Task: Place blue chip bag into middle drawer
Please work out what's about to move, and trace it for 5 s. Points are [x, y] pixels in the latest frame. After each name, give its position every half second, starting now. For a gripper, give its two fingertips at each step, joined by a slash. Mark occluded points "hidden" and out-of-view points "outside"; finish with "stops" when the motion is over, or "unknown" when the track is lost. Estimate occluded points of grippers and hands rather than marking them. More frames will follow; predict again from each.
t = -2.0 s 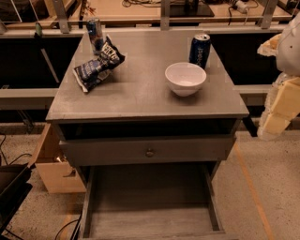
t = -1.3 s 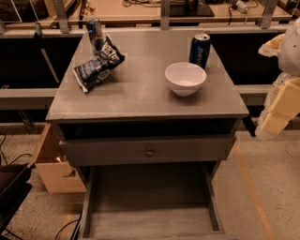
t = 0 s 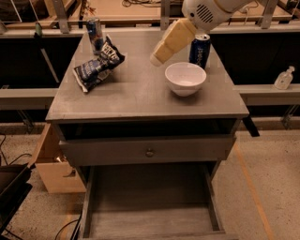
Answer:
blue chip bag: [98, 67] [98, 67] [98, 67] [98, 67] [98, 67] [99, 67] [99, 68] [95, 69] [92, 68] [89, 68] [87, 65]
robot gripper with yellow fingers: [155, 62]/[186, 10] [131, 57]/[161, 15] [111, 54]/[141, 20] [103, 58]/[130, 24] [95, 61]/[120, 28] [87, 68]/[110, 33] [85, 75]/[105, 37] [86, 78]/[97, 51] [88, 75]/[95, 56] [89, 73]/[92, 60] [90, 70]/[91, 59]

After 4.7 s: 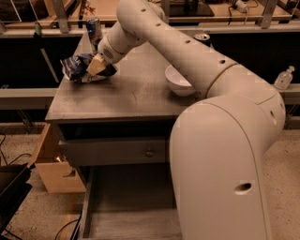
blue chip bag: [88, 67] [87, 64] [87, 60] [94, 58] [106, 69] [111, 105] [116, 141] [123, 168] [131, 177] [139, 186] [147, 192]
robot gripper with yellow fingers: [90, 73]/[91, 61] [90, 68]/[91, 57] [90, 64]/[90, 53] [97, 61]/[97, 51] [108, 72]/[108, 60] [114, 108]/[114, 95] [119, 144]/[119, 131] [126, 171]/[126, 158] [133, 181]/[133, 169] [141, 190]/[140, 180] [147, 196]/[146, 186]

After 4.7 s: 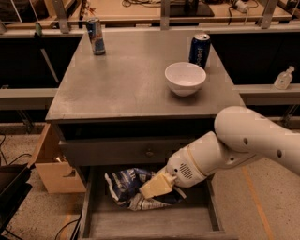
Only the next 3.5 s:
blue chip bag: [142, 189] [149, 193] [156, 197] [160, 201] [154, 203] [155, 203] [154, 203] [154, 215]
robot gripper with yellow fingers: [143, 194]/[142, 183] [149, 197]/[148, 188] [156, 200]/[154, 192] [158, 203]/[157, 195] [153, 203]/[152, 196] [154, 204]/[153, 196] [153, 204]/[152, 195] [145, 202]/[152, 193]

